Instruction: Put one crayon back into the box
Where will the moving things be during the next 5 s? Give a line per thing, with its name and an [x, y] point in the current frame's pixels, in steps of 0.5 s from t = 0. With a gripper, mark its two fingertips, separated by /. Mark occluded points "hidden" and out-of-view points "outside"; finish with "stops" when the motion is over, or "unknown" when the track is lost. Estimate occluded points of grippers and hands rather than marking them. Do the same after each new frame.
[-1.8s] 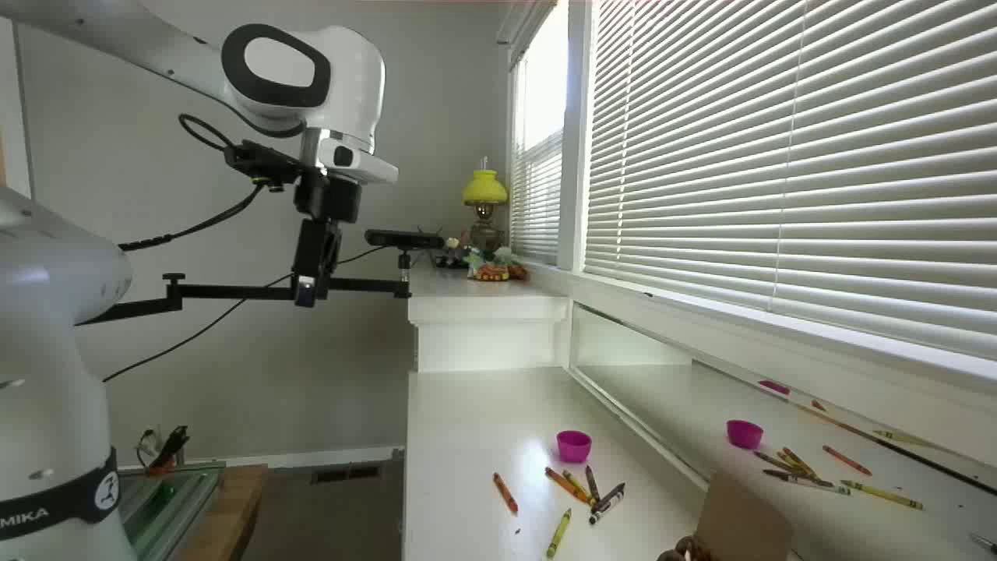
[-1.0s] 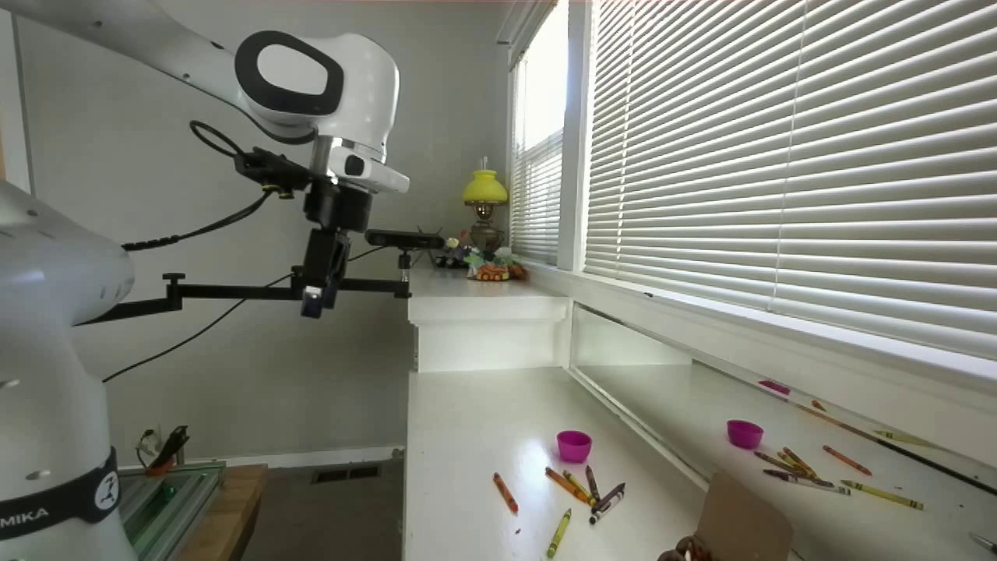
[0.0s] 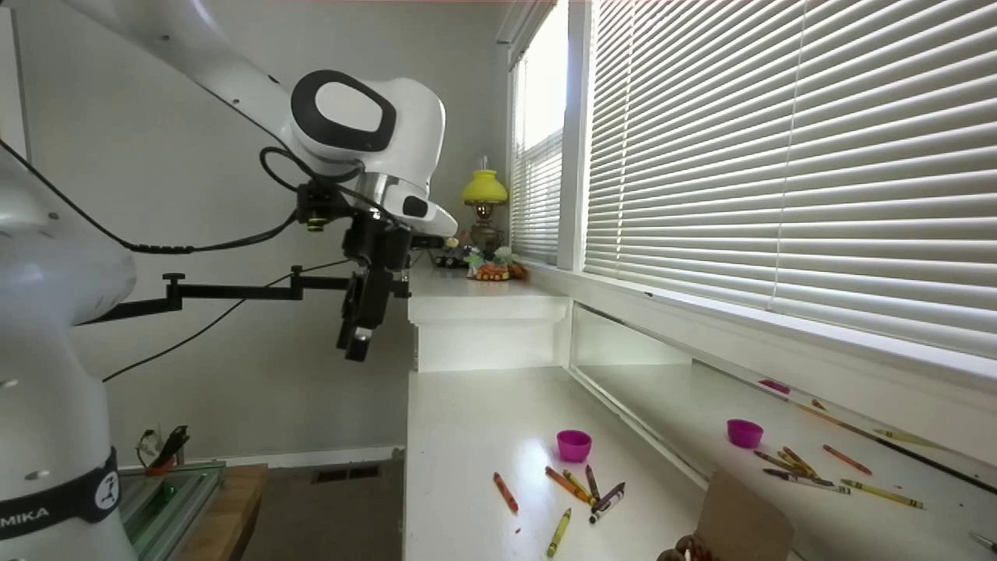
gripper: [355, 359]/[347, 349] [468, 380]/[424, 380] [545, 414]/[484, 411] [575, 426]/[509, 421] [576, 430]/[512, 424] [591, 443]/[528, 436] [582, 462]/[522, 451] [575, 481]/[515, 466] [590, 500]/[527, 485] [602, 502]/[540, 487] [599, 511]/[543, 496]

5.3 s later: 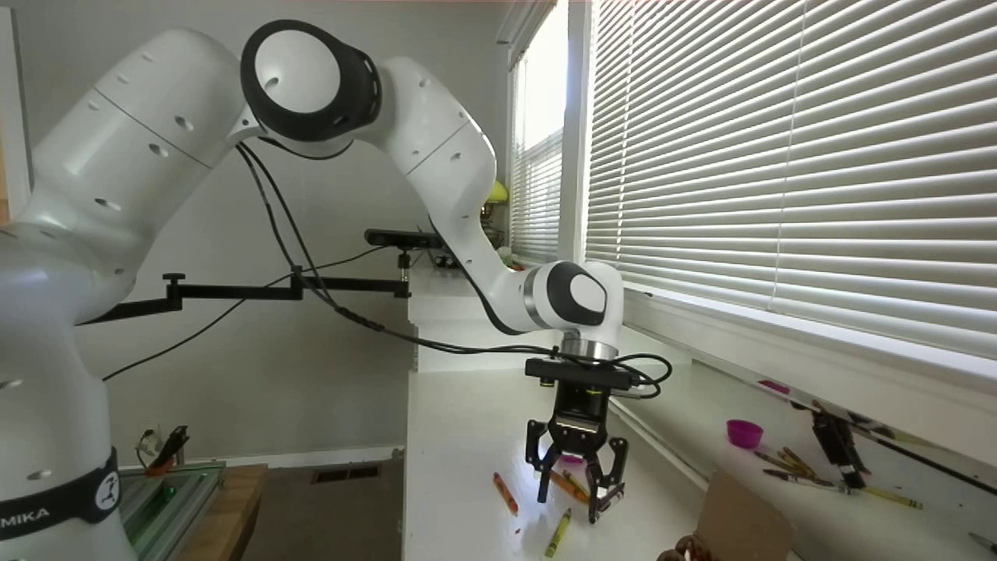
yellow-green crayon: [559, 533] [559, 533] [559, 533] [561, 531] [560, 514] [552, 480] [545, 445] [542, 457] [572, 480] [617, 475] [634, 464]
gripper: [593, 515]/[545, 502] [581, 519]/[553, 511] [583, 521]/[552, 512] [571, 519]/[564, 517] [582, 497]/[575, 495] [583, 420]/[577, 419] [564, 399]/[557, 400] [557, 434]/[550, 433] [605, 445]/[599, 444] [640, 442]/[636, 442] [658, 424]/[657, 425]

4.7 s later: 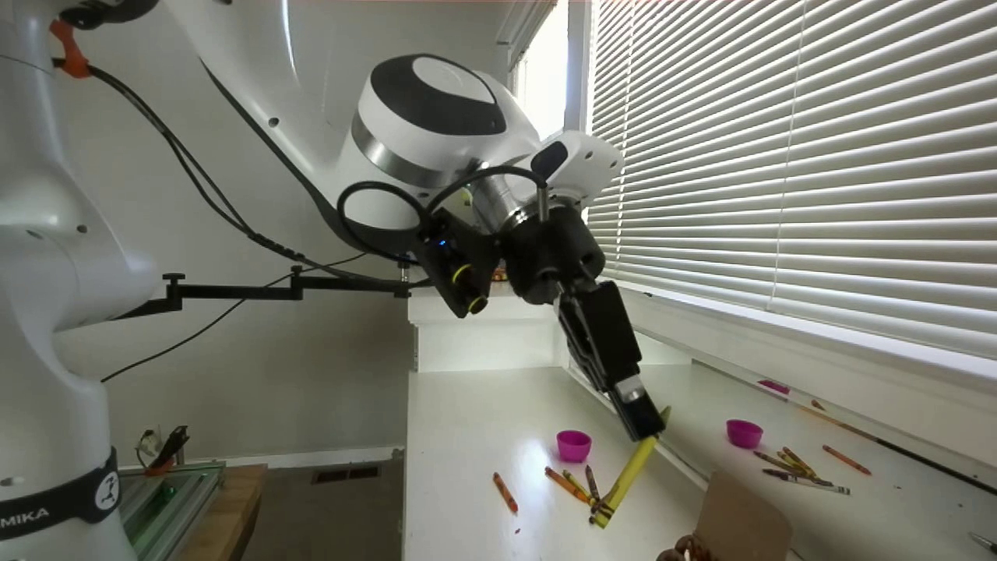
yellow-green crayon: [631, 467] [635, 462] [637, 457] [637, 454] [648, 457] [671, 475] [708, 499] [737, 517] [747, 533] stops
gripper: [654, 432]/[651, 434] [656, 423]/[655, 425] [653, 420]/[653, 422] [653, 419]/[653, 421] [658, 424]/[657, 425] [686, 439]/[686, 438] [719, 464]/[721, 462] [735, 503]/[739, 500] [749, 519]/[753, 516] [747, 509]/[749, 505] [745, 506]/[747, 502]

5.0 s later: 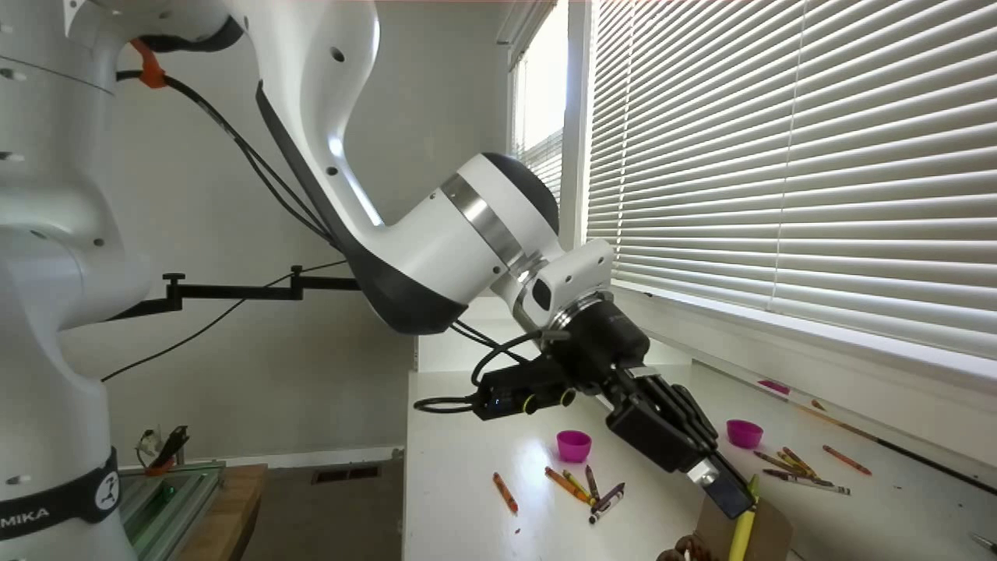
yellow-green crayon: [743, 535] [731, 535] [737, 540] [744, 544] [747, 547] [749, 550] [752, 553] [746, 559] hidden hidden [703, 556]
gripper: [745, 506]/[747, 502] [734, 503]/[736, 499] [737, 516]/[739, 511] [744, 523]/[746, 518] [746, 530]/[749, 525] [757, 526]/[759, 520] [747, 557]/[749, 551] outside outside [702, 556]/[718, 518] [610, 528]/[626, 498]

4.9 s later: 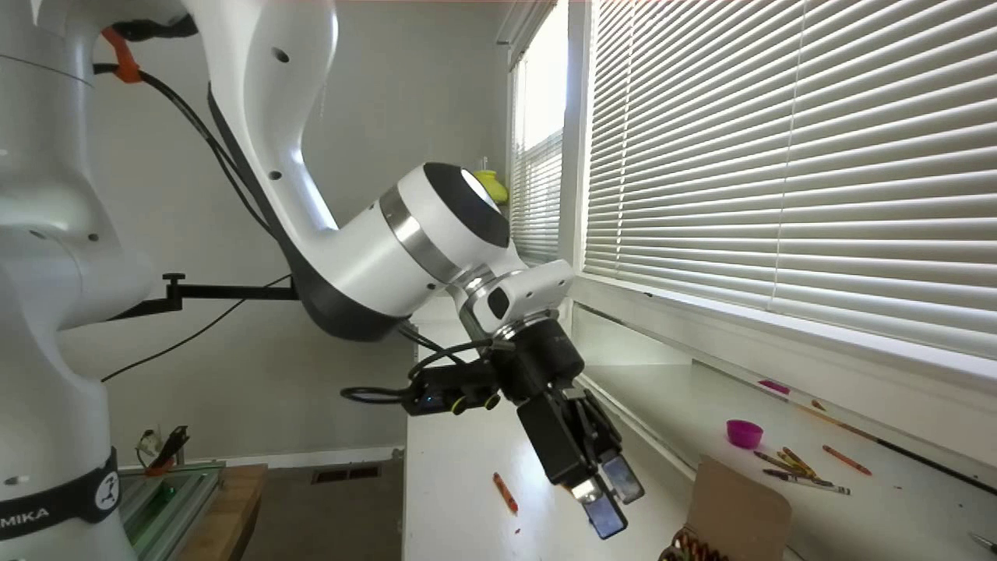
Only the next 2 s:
gripper: [621, 527]/[638, 496] [574, 499]/[574, 479] [516, 473]/[517, 457] [514, 309]/[508, 313] [511, 296]/[504, 302]

